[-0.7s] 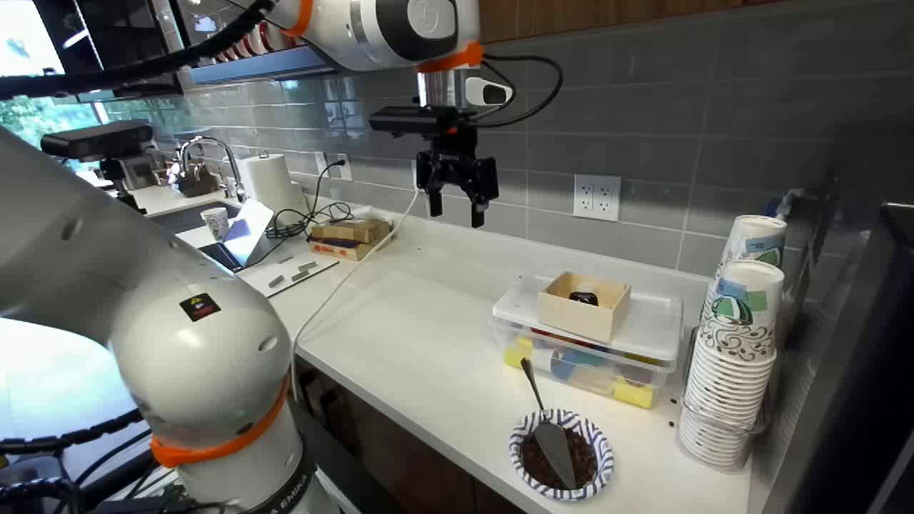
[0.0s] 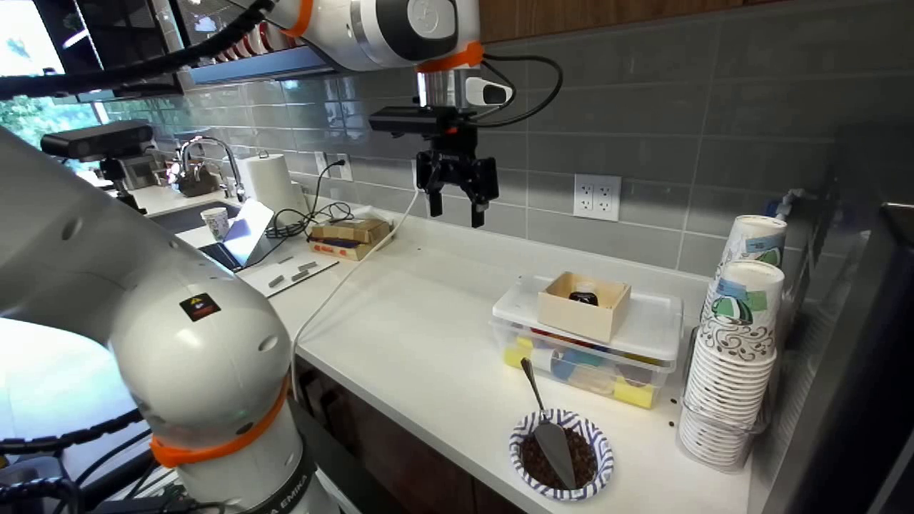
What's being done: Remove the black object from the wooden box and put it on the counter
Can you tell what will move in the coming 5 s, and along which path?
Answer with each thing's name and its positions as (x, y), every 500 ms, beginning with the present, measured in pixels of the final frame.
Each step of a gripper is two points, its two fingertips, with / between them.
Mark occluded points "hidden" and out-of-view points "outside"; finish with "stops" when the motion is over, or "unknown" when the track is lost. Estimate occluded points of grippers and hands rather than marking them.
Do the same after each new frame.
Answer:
black object: (583, 303) (583, 303) (583, 303) (583, 303) (583, 303) (583, 303) (583, 303) (584, 304) (585, 305) (592, 293) (583, 268)
gripper: (478, 226)/(439, 217) (478, 226)/(439, 217) (491, 237)/(453, 227) (530, 254)/(492, 243) (576, 270)/(537, 257) (588, 284)/(549, 271) (606, 294)/(567, 281) (608, 303)/(570, 290) (597, 307)/(579, 301) (602, 296)/(589, 292) (594, 261)/(581, 259)

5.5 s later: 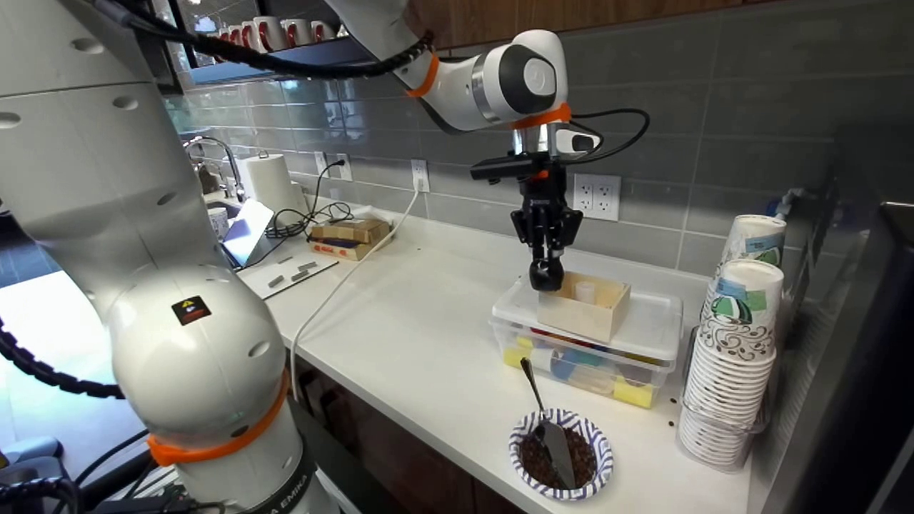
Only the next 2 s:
black object: (546, 273) (494, 274) (450, 308) (461, 322) (487, 324)
gripper: (556, 271)/(543, 269) (507, 270)/(493, 268) (450, 311)/(439, 306) (476, 303)/(466, 297) (493, 329)/(483, 322)

